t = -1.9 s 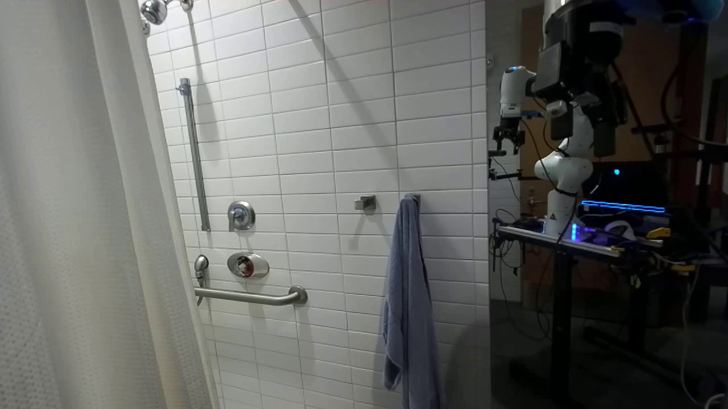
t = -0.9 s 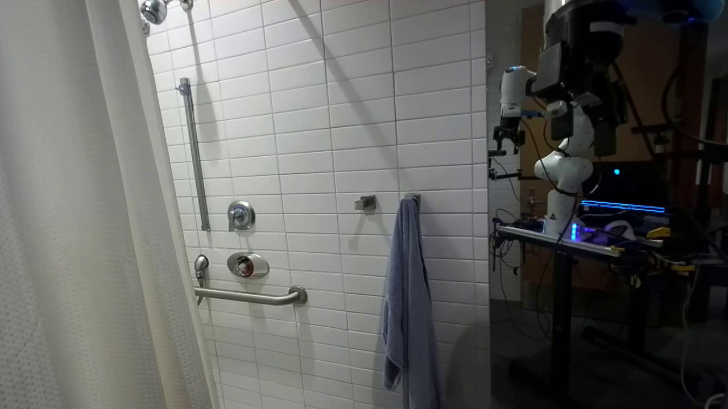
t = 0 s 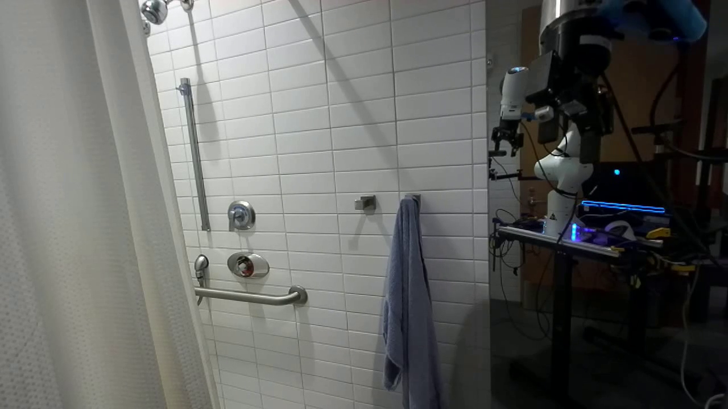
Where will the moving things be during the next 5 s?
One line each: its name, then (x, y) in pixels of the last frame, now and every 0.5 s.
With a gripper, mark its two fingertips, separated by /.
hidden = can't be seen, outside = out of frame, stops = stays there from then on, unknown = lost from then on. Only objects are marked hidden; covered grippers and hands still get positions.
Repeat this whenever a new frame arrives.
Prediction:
gripper: (587, 164)/(547, 145) (565, 174)/(528, 155) (549, 147)/(512, 131) (523, 113)/(481, 94) (520, 109)/(476, 81) (492, 95)/(451, 64) (457, 46)/(421, 3) (455, 42)/outside (456, 49)/(429, 9) stops

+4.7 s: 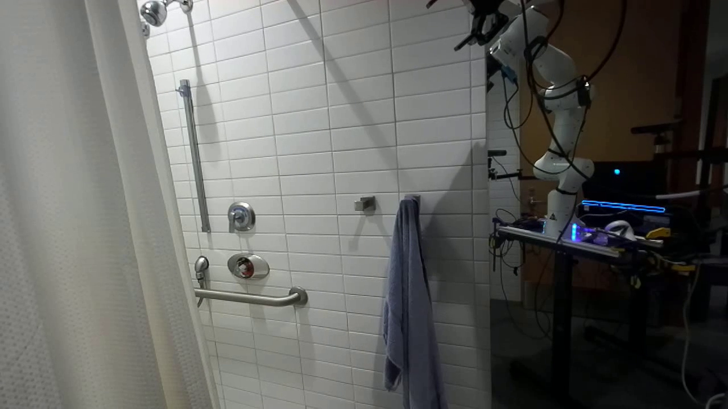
gripper: (453, 48)/(427, 9) (456, 53)/(436, 18) (465, 66)/(446, 35) (468, 77)/(449, 48) (472, 100)/(453, 76) (475, 106)/(453, 84) (498, 144)/(467, 133) (513, 156)/(479, 150) (519, 163)/(485, 161) (528, 183)/(495, 193) (532, 181)/(500, 194)

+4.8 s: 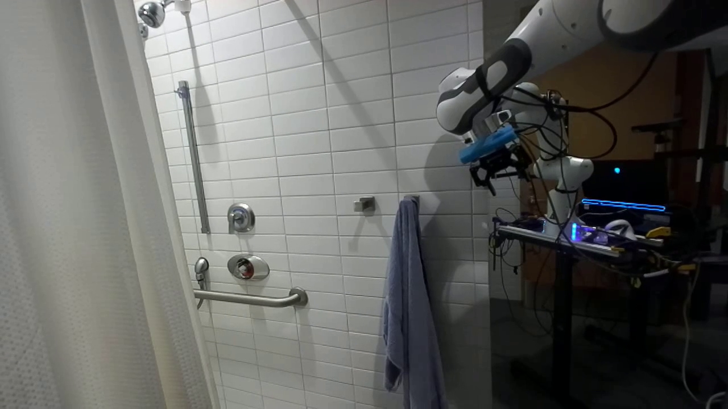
gripper: (532, 181)/(500, 194) (530, 181)/(499, 194) (499, 174)/(472, 192) (497, 174)/(471, 193) (497, 174)/(470, 193) (497, 175)/(470, 194) (493, 175)/(466, 194) (469, 163)/(448, 186) (454, 158)/(435, 183) (456, 161)/(440, 187) (447, 165)/(436, 192)

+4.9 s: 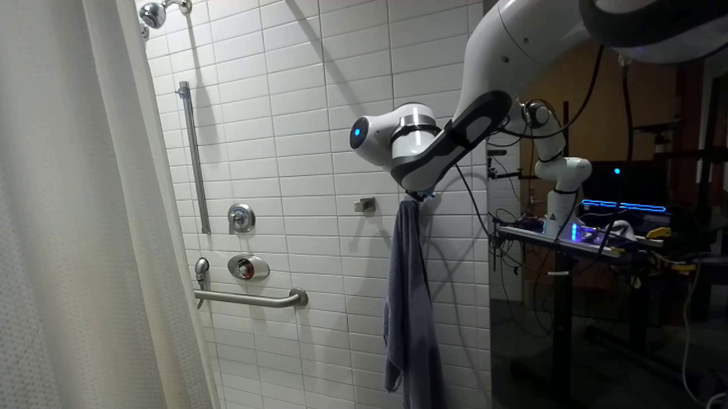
gripper: (449, 165)/(437, 192) (442, 171)/(439, 199) (449, 163)/(454, 191) (450, 157)/(457, 186) (446, 158)/(457, 185) (438, 168)/(456, 187) (433, 176)/(454, 185) (420, 184)/(442, 191) (419, 187)/(441, 194) (417, 189)/(440, 194) (418, 188)/(440, 187)

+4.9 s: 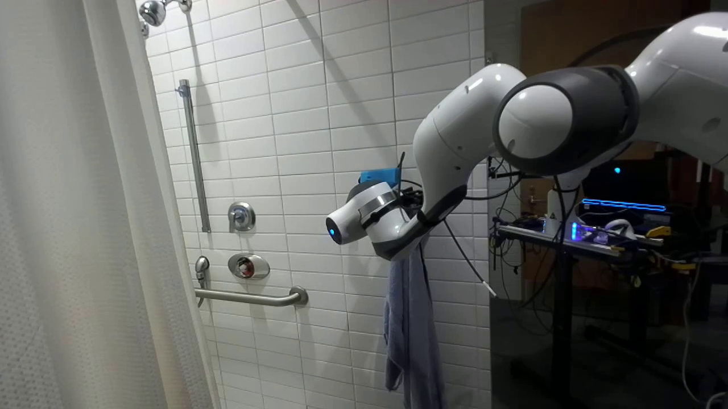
gripper: (418, 188)/(440, 188) (417, 187)/(439, 185) (395, 196)/(418, 192) (395, 197)/(418, 193) (399, 204)/(422, 201) (401, 206)/(421, 206) (410, 199)/(418, 201) (410, 198)/(417, 201) (410, 198)/(418, 201) (407, 197)/(415, 201) (388, 191)/(401, 199)

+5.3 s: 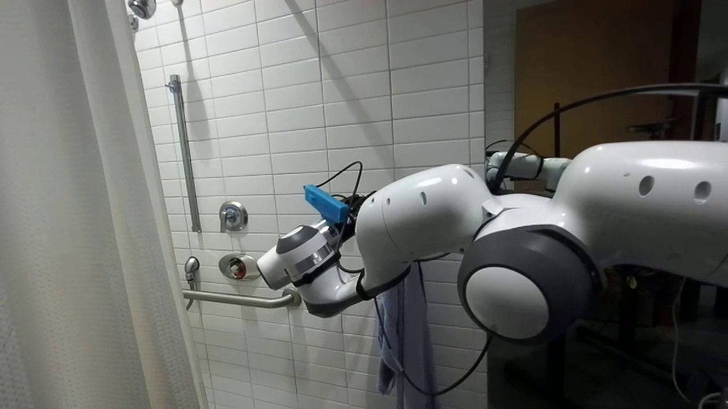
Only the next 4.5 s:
gripper: (382, 192)/(395, 199) (386, 190)/(399, 198) (386, 190)/(399, 198) (382, 191)/(401, 202) (379, 191)/(401, 207) (382, 194)/(401, 215) (388, 198)/(404, 219) stops

